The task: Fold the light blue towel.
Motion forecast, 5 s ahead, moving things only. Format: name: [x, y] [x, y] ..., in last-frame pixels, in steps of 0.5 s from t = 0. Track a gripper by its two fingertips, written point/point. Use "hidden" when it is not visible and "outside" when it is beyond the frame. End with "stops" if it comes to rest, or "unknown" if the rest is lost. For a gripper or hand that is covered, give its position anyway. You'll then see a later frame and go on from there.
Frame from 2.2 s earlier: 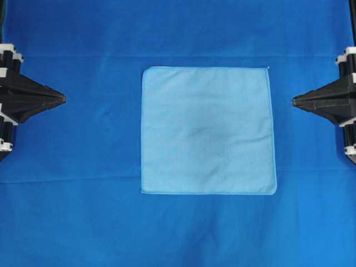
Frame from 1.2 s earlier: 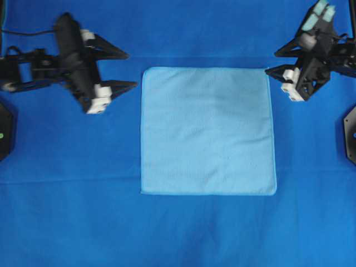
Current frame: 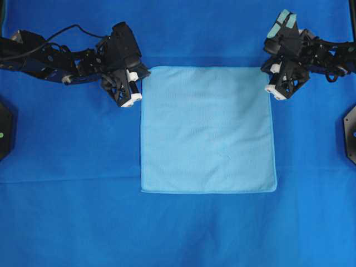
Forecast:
light blue towel: [207, 130] [207, 127] [207, 125] [208, 145] [209, 153] [209, 154] [209, 154] [209, 154] [209, 154] [209, 152] [210, 143]
robot's left gripper: [149, 72]/[150, 76] [149, 59]/[151, 63] [146, 66]/[147, 70] [147, 128]/[147, 132] [148, 167]/[147, 171] [148, 168]/[147, 172] [152, 158]/[146, 183] [156, 123]/[152, 155] [156, 111]/[154, 140] [151, 127]/[150, 131] [148, 126]/[148, 131]
robot's right gripper: [260, 71]/[265, 62] [265, 61]/[270, 52] [265, 74]/[269, 65] [271, 131]/[274, 121] [274, 173]/[276, 162] [264, 183]/[266, 172] [262, 194]/[268, 163] [266, 147]/[275, 120] [263, 139]/[273, 114] [264, 133]/[268, 122] [264, 130]/[268, 121]

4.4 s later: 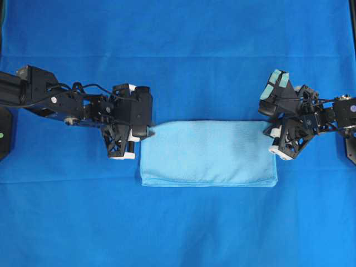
light blue towel: [209, 154] [210, 145] [211, 137] [213, 128] [225, 109] [241, 107] [259, 109] [251, 116] [224, 118] [214, 118] [209, 119]
robot's left gripper: [151, 123]/[151, 132] [150, 127]/[150, 132] [151, 123]/[151, 129] [153, 125]/[152, 131] [192, 162]/[191, 169] [223, 168]/[222, 175] [267, 173]/[265, 180] [269, 177]/[268, 183] [216, 177]/[215, 182] [206, 168]/[205, 174] [196, 151]/[191, 189]
robot's right gripper: [262, 137]/[270, 118] [263, 132]/[267, 123] [276, 126]/[280, 115] [276, 113]/[280, 101] [259, 51]/[266, 41] [214, 30]/[220, 20] [251, 35]/[258, 25] [246, 46]/[253, 37] [203, 48]/[209, 38] [196, 54]/[202, 44] [192, 64]/[208, 37]

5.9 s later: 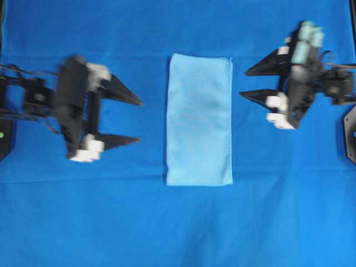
light blue towel: [200, 121] [200, 121] [200, 121] [200, 121] [200, 120] [200, 120] [203, 113] [204, 112] [204, 127] [204, 140] [205, 144]
robot's left gripper: [139, 98]/[137, 141] [106, 75]/[107, 118] [127, 60]/[133, 101] [167, 45]/[179, 77] [172, 42]/[183, 67] [181, 58]/[182, 63] [179, 51]/[181, 56] [181, 42]/[183, 47] [181, 105]/[181, 110] [175, 159]/[174, 164] [172, 164]/[171, 170]
robot's right gripper: [239, 102]/[248, 67] [257, 101]/[264, 65] [244, 78]/[257, 48] [228, 66]/[245, 41] [222, 72]/[237, 48] [223, 70]/[228, 62] [232, 60]/[238, 52] [233, 54]/[240, 46] [240, 99]/[246, 89] [239, 152]/[243, 141] [238, 162]/[242, 151]

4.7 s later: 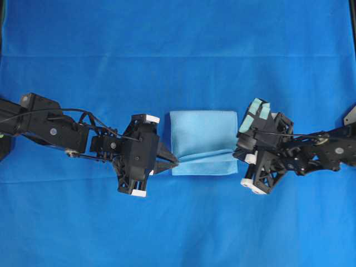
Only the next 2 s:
robot's left gripper: [174, 162]/[173, 168] [171, 166]/[170, 171] [171, 157]/[165, 186] [153, 144]/[145, 177] [98, 117]/[90, 154]
robot's right gripper: [238, 159]/[243, 148] [236, 164]/[241, 154] [228, 176]/[238, 148] [239, 146]/[249, 113] [288, 112]/[298, 75]

